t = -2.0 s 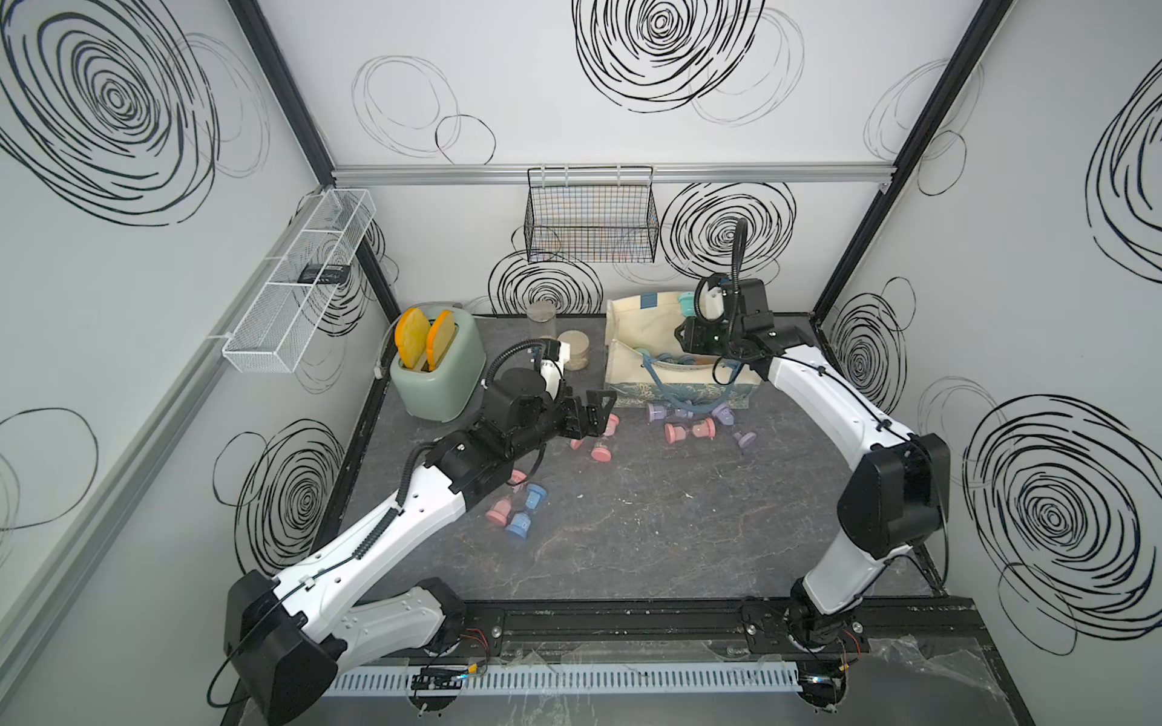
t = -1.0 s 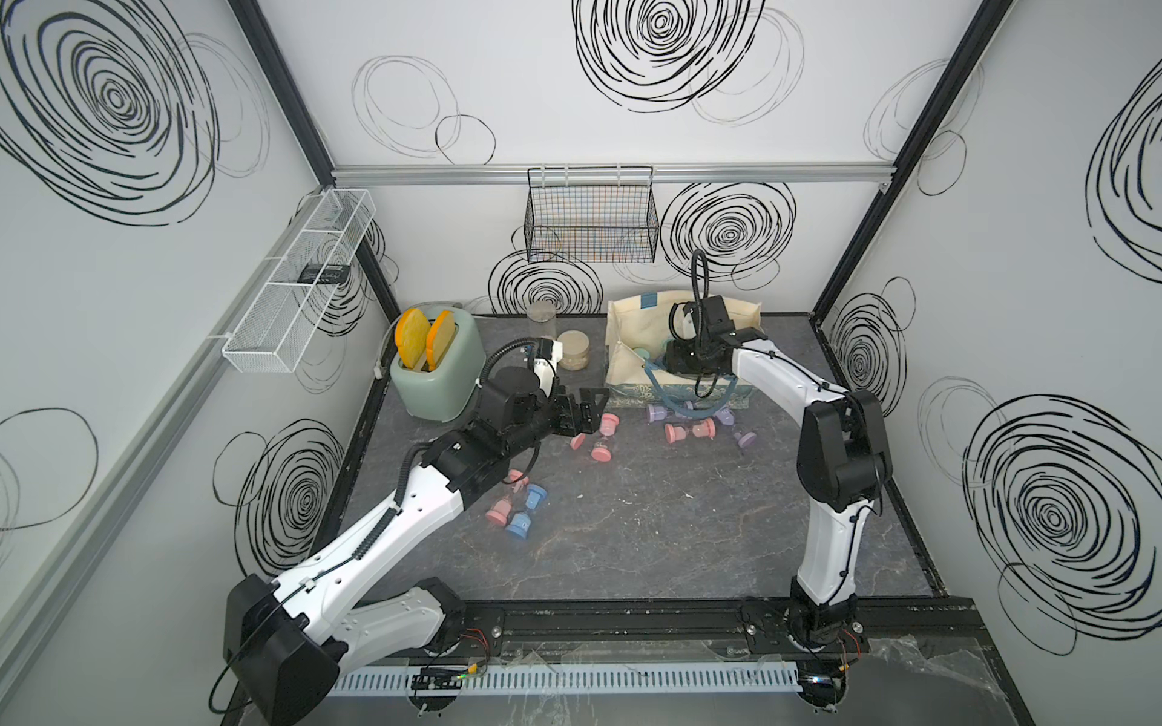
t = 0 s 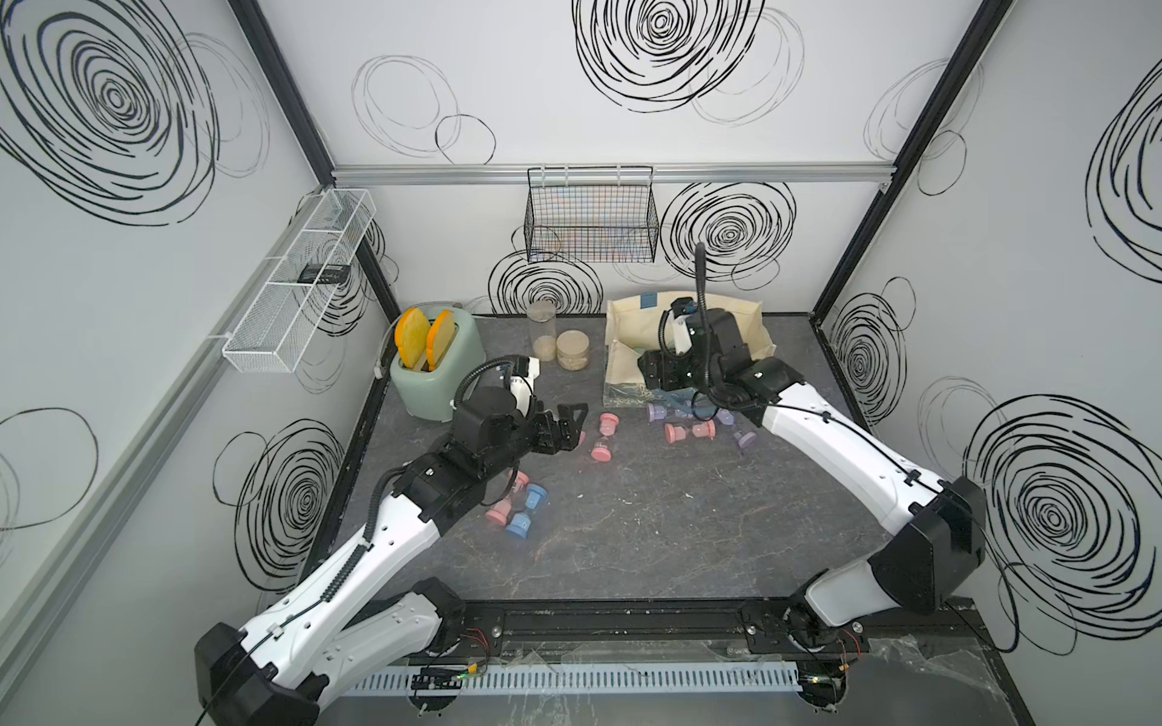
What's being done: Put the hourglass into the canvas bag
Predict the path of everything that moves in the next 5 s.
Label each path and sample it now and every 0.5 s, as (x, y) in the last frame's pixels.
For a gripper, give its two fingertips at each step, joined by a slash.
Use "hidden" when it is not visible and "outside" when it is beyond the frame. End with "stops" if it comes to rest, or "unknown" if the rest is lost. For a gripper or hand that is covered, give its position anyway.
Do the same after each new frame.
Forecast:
pink hourglass: (605, 437) (605, 437) (605, 437) hidden hidden hidden hidden (628, 368) (695, 307) (686, 325) (681, 339)
left gripper: (586, 407)/(576, 445) (572, 422)/(562, 460) (560, 435)/(551, 473) (559, 436)/(550, 474) (563, 434)/(554, 474) (563, 434)/(554, 474) (563, 428)/(554, 468) (571, 408)/(560, 447) (594, 403)/(581, 441) (614, 405)/(601, 443) (616, 405)/(601, 443)
right gripper: (639, 365)/(655, 358) (610, 412)/(628, 404) (595, 441)/(615, 434) (594, 443)/(612, 436) (596, 443)/(612, 437) (597, 441)/(612, 437) (599, 432)/(614, 427) (619, 386)/(637, 377) (683, 327)/(701, 318) (674, 339)/(692, 330) (672, 350)/(688, 341)

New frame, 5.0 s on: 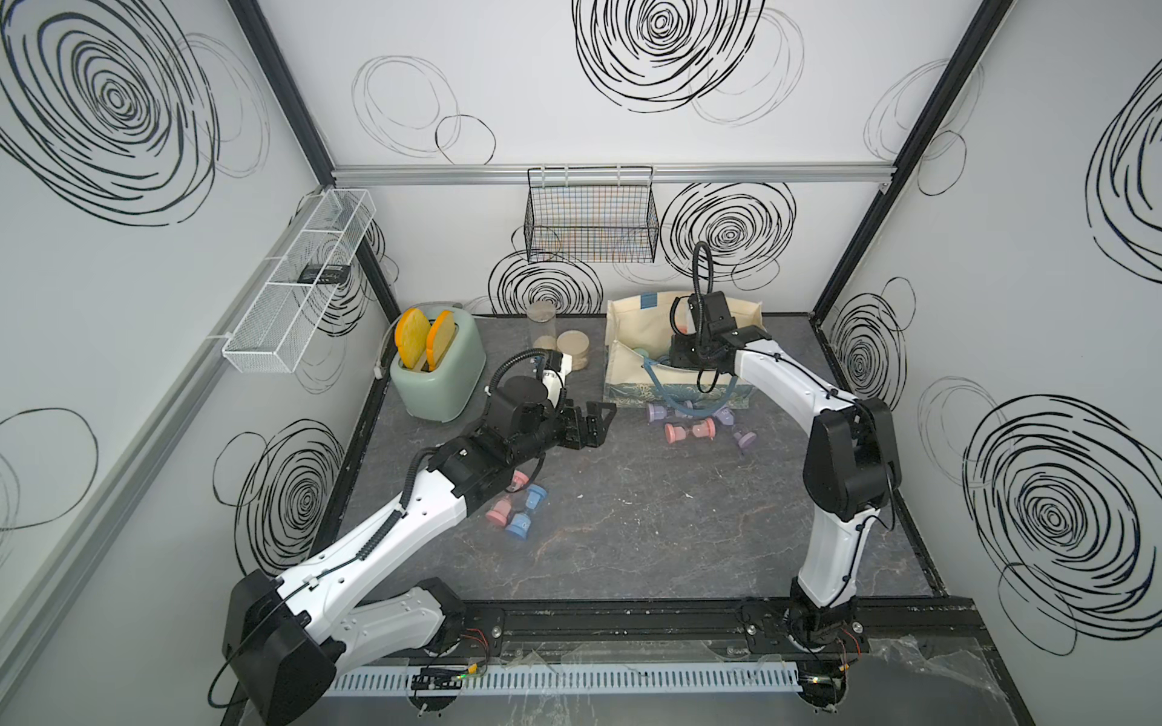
pink hourglass: (681, 339) (665, 350) (658, 354) stops
left gripper: (616, 405)/(601, 443) (616, 405)/(601, 443) (622, 415)/(608, 453) (634, 426)/(618, 463) stops
right gripper: (672, 350)/(688, 341) (674, 336)/(686, 321) (699, 357)/(712, 343) (718, 399)/(733, 382) (733, 431)/(749, 413) (726, 427)/(742, 409) (707, 432)/(724, 413) (704, 436)/(722, 417) stops

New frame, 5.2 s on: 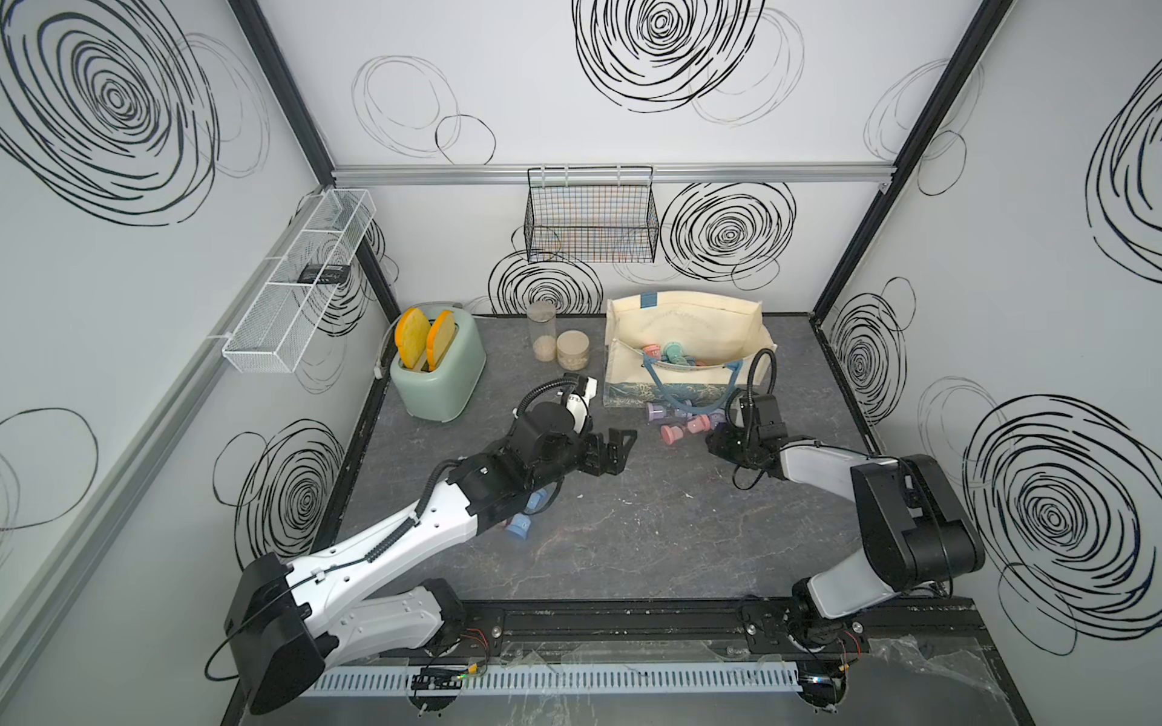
purple hourglass: (723, 425) (746, 425) (775, 374) (704, 325) (682, 338) (669, 350) stops
left gripper: (637, 432)/(621, 470) (635, 427)/(619, 465) (630, 407)/(616, 446) (610, 394)/(597, 434) (602, 403)/(590, 442) (599, 407)/(586, 445) (598, 405)/(585, 445) (604, 414)/(590, 454) (615, 429)/(598, 471) (623, 435)/(604, 476) (628, 434)/(610, 474)
right gripper: (710, 437)/(728, 425) (733, 436)/(752, 425) (761, 387)/(781, 378) (695, 336)/(712, 327) (673, 349)/(690, 338) (666, 355)/(679, 340) (673, 337)/(686, 321) (677, 356)/(692, 342) (676, 408)/(692, 396) (671, 429)/(688, 418) (663, 430)/(681, 419)

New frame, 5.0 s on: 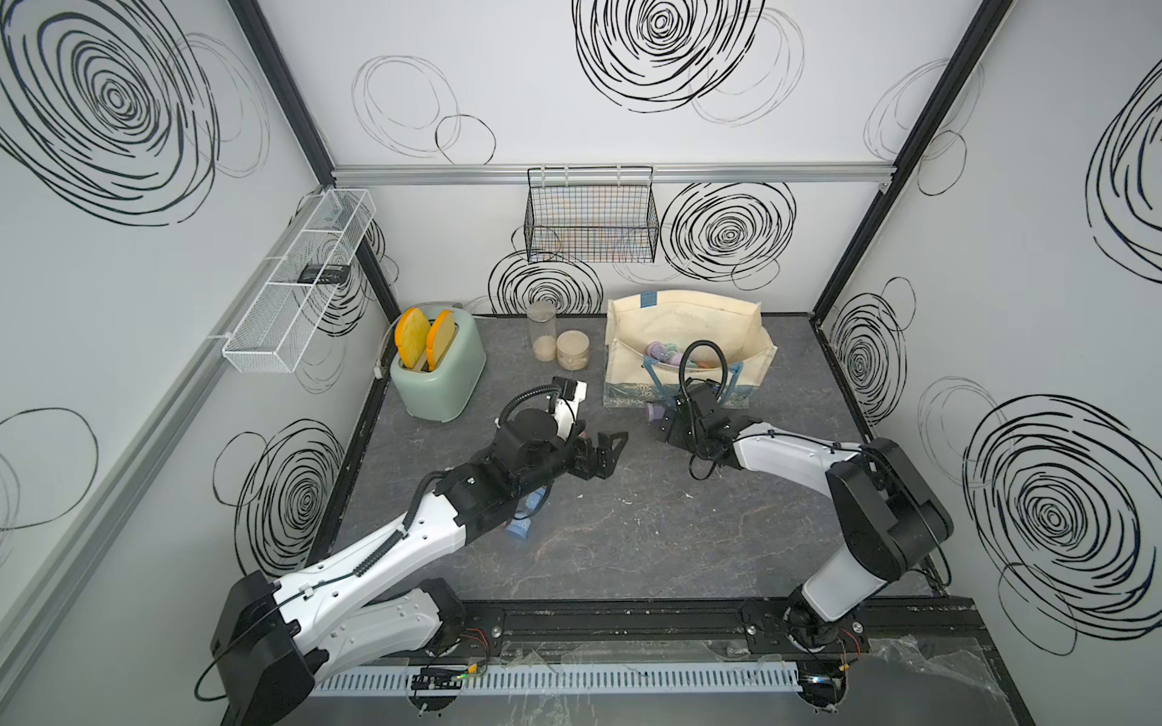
right gripper: (663, 430)/(681, 419) (661, 432)/(679, 421) (680, 441)/(696, 424) (679, 437)/(695, 420) (680, 438)/(697, 422) (684, 441)/(701, 425) (689, 443)/(704, 426) (689, 443)/(702, 428) (690, 446)/(702, 431) (706, 443)/(721, 430) (725, 438)/(743, 427)

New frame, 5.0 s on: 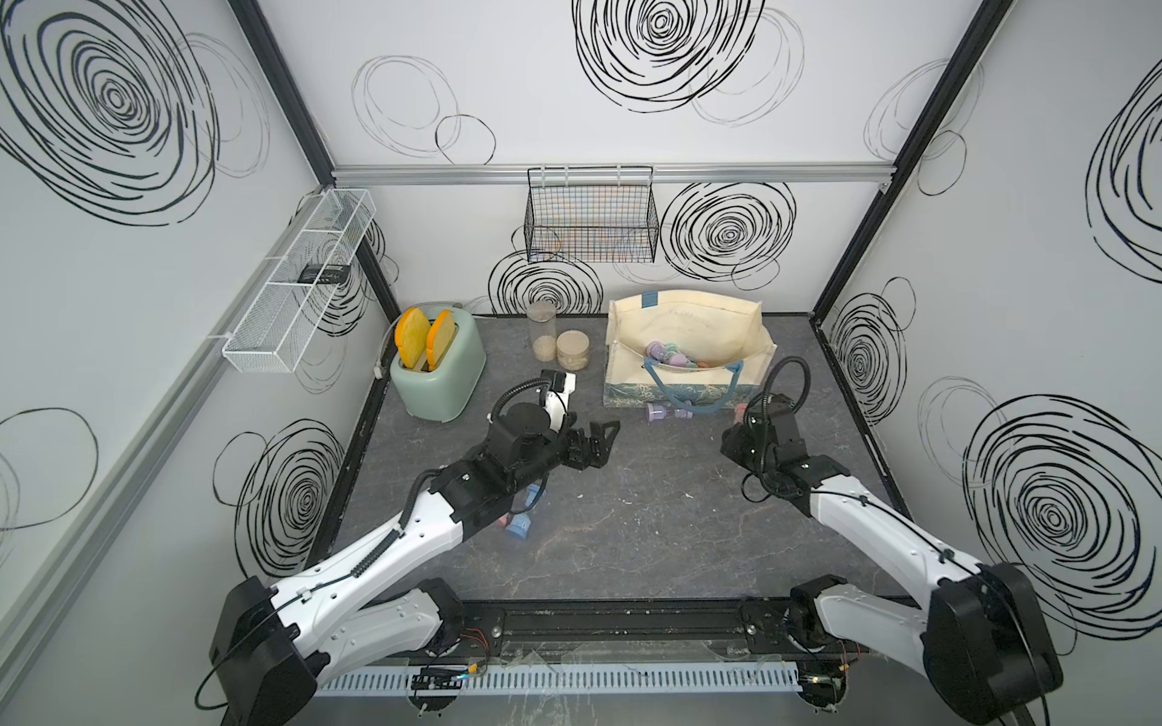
pink hourglass: (741, 425) (738, 390) (711, 367) (684, 344) stops
left gripper: (619, 423)/(603, 465) (615, 409)/(600, 450) (608, 401)/(595, 442) (602, 393)/(591, 433) (601, 392)/(590, 432) (598, 401)/(585, 441) (597, 412)/(585, 452) stops
right gripper: (726, 437)/(744, 427) (721, 405)/(740, 394) (697, 380)/(715, 369) (673, 355)/(690, 345) (671, 336)/(685, 319) (666, 359)/(681, 347) (645, 409)/(662, 395) (646, 417)/(663, 403) (645, 407)/(663, 394) (648, 410)/(663, 397) (659, 423)/(673, 409)

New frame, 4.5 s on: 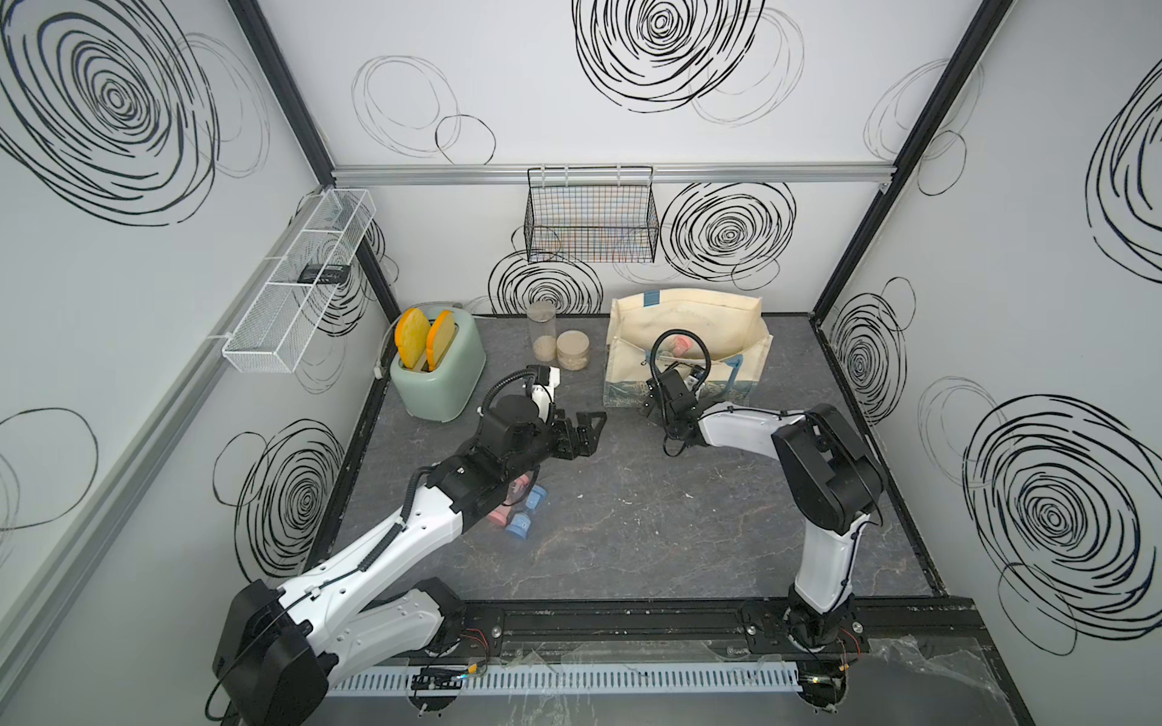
purple hourglass: hidden hidden hidden hidden hidden hidden (730, 421) (731, 373) (706, 324) (691, 327) (684, 340)
left gripper: (606, 414)/(594, 452) (606, 414)/(594, 452) (606, 414)/(594, 452) (606, 414)/(594, 452) (606, 414)/(594, 452) (606, 414)/(594, 452) (610, 414)/(596, 452) (619, 407)/(605, 446) (620, 392)/(607, 434) (610, 386)/(599, 426) (608, 385)/(597, 425)
right gripper: (648, 410)/(663, 397) (659, 423)/(673, 409) (670, 434)/(683, 419) (680, 445)/(694, 429) (682, 446)/(695, 432) (687, 450)/(702, 435) (706, 438)/(724, 426) (715, 388)/(734, 378) (693, 339)/(711, 329) (680, 340)/(697, 329) (676, 349)/(691, 337)

